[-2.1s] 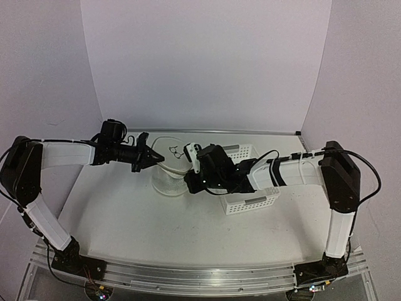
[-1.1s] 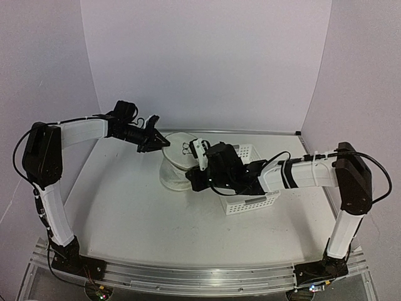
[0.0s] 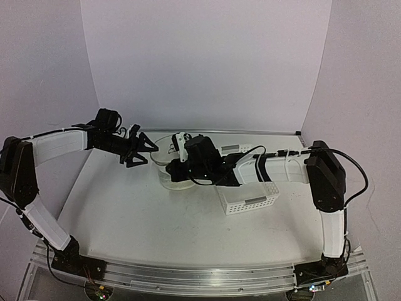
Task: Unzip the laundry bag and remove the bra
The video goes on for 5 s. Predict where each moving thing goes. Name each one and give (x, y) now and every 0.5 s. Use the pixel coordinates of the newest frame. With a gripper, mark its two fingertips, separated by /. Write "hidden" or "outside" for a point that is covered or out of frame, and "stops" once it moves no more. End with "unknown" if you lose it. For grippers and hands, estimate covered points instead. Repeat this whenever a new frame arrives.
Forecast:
white mesh laundry bag: (175, 162) (175, 162) (176, 162) (175, 164) (176, 165) (177, 166) (178, 166) (177, 165) (175, 166) (172, 172) (171, 177)
robot's left gripper: (148, 161)/(158, 149) (157, 166)/(164, 152) (160, 167)/(165, 157) (164, 162)/(164, 161) (165, 163)/(165, 163) (166, 161)/(166, 160) (167, 158)/(168, 158) (165, 160)/(165, 159) (164, 156)/(165, 156) (160, 161)/(164, 157) (149, 164)/(159, 161)
robot's right gripper: (167, 169)/(169, 169) (166, 170)/(167, 170) (166, 170)/(167, 170) (168, 174)/(169, 174) (182, 178)/(183, 178) (194, 175)/(195, 174) (196, 174)/(197, 173) (195, 181)/(204, 177) (204, 162)/(215, 158) (197, 157)/(210, 152) (197, 161)/(209, 157)

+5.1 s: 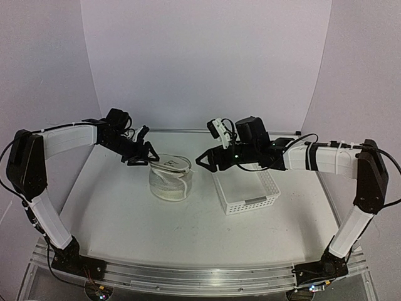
white mesh laundry bag: (170, 177) (170, 177) (170, 177) (170, 177) (170, 177) (169, 175) (169, 171) (169, 168) (171, 170) (173, 173) (176, 177)
robot's left gripper: (148, 163)/(159, 160) (144, 156)/(156, 152) (145, 160)/(154, 152) (149, 163)/(155, 155) (150, 161)/(152, 157) (151, 158)/(151, 158) (146, 143)/(146, 143) (155, 139)/(155, 139) (161, 139)/(162, 139) (177, 153)/(177, 153) (187, 167)/(188, 167)
robot's right gripper: (197, 161)/(209, 157) (197, 162)/(209, 157) (198, 164)/(210, 160) (198, 166)/(211, 162) (198, 166)/(211, 162) (199, 166)/(211, 162) (200, 168)/(213, 163) (207, 165)/(220, 161) (214, 165)/(229, 161) (222, 164)/(238, 160) (224, 164)/(240, 160)

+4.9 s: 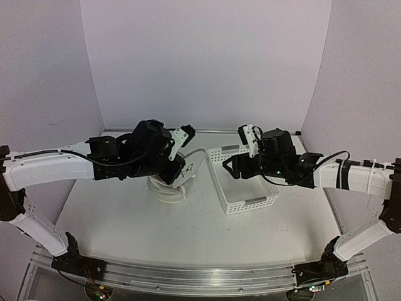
white mesh laundry bag: (174, 177) (180, 179) (182, 188) (182, 188) (182, 188) (182, 188) (182, 188) (181, 189) (177, 184) (174, 186) (175, 187)
pink bra with black straps: (167, 178) hidden hidden (169, 176) (169, 176) (169, 176) (169, 176) (167, 179) (162, 181) (161, 184) (164, 186)
robot's left gripper: (182, 162)/(182, 162) (194, 174)/(199, 181) (199, 170)/(208, 184) (185, 144)/(198, 159) (164, 124)/(180, 134) (163, 144)/(177, 149) (165, 154)/(175, 156) (165, 166)/(165, 166) (153, 171)/(153, 171) (151, 182)/(152, 182) (151, 180)/(158, 178)
robot's right gripper: (224, 164)/(240, 160) (226, 167)/(242, 163) (230, 165)/(246, 161) (226, 167)/(242, 163) (201, 160)/(221, 157) (184, 163)/(203, 162) (178, 167)/(193, 168) (181, 167)/(185, 167) (176, 161)/(177, 161) (167, 164)/(167, 163) (169, 171)/(176, 163)

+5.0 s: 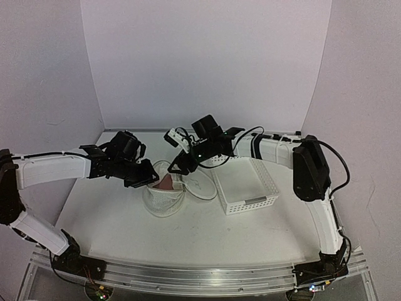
white mesh laundry bag: (175, 187) (175, 187) (175, 187) (175, 187) (174, 189) (171, 191) (171, 186) (177, 178) (179, 178) stops
pink bra with black straps: (164, 186) (164, 186) (164, 186) (164, 186) (163, 187) (163, 187) (168, 183) (177, 175) (180, 174) stops
robot's left gripper: (151, 180)/(158, 178) (139, 154)/(155, 152) (153, 156)/(169, 161) (156, 161)/(169, 166) (161, 171)/(163, 172) (153, 172)/(153, 172) (148, 174)/(148, 174) (157, 173)/(157, 173) (164, 172)/(164, 172) (167, 170)/(167, 170) (170, 171)/(170, 171)
robot's right gripper: (169, 171)/(176, 163) (182, 153)/(199, 149) (179, 169)/(198, 176) (173, 167)/(192, 181) (170, 176)/(187, 191) (170, 193)/(181, 202) (180, 187)/(180, 187) (194, 170)/(199, 170) (193, 166)/(204, 162) (184, 145)/(195, 141) (178, 168)/(185, 165)

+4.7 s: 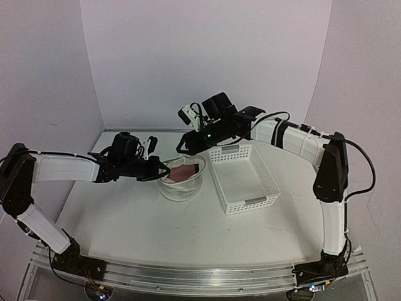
white mesh laundry bag: (181, 178) (180, 180) (179, 183) (179, 184) (178, 185) (178, 184) (179, 182) (179, 186) (179, 192) (180, 198) (180, 203)
pink bra with black straps: (182, 174) (181, 176) (180, 179) (179, 181) (179, 182) (180, 181) (181, 178) (181, 184) (180, 190) (180, 195) (180, 201)
robot's left gripper: (169, 171)/(169, 171) (169, 168)/(169, 168) (166, 175)/(166, 175) (164, 181)/(164, 181) (164, 183)/(164, 183) (164, 187)/(164, 187) (164, 188)/(164, 188) (158, 190)/(158, 190) (154, 190)/(158, 189) (152, 174)/(163, 176) (164, 179)/(176, 187)
robot's right gripper: (179, 150)/(187, 147) (173, 177)/(181, 172) (176, 187)/(190, 177) (183, 179)/(200, 170) (179, 187)/(196, 179) (185, 183)/(188, 181) (188, 175)/(190, 174) (186, 181)/(187, 180) (190, 190)/(191, 189) (191, 192)/(193, 191) (189, 196)/(191, 195)

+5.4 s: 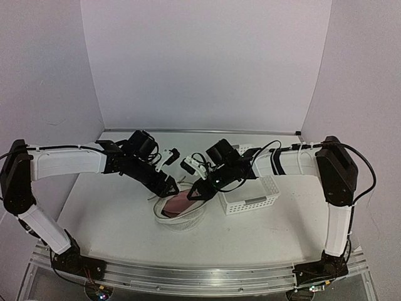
pink bra with black straps: (180, 203) (183, 203) (186, 201) (187, 198) (187, 196) (187, 197) (187, 198) (188, 199) (189, 191) (190, 172) (195, 160)
robot's left gripper: (164, 183)/(178, 192) (172, 187)/(173, 188) (170, 183)/(170, 184) stops
robot's right gripper: (189, 198)/(190, 197) (189, 199)/(190, 198) (194, 204)/(194, 202) (194, 196)/(194, 193) (185, 187)/(188, 174) (184, 190)/(186, 173) (187, 199)/(188, 185) (187, 194)/(187, 193) (192, 177)/(193, 176) (203, 144)/(203, 143) (216, 110)/(217, 109)

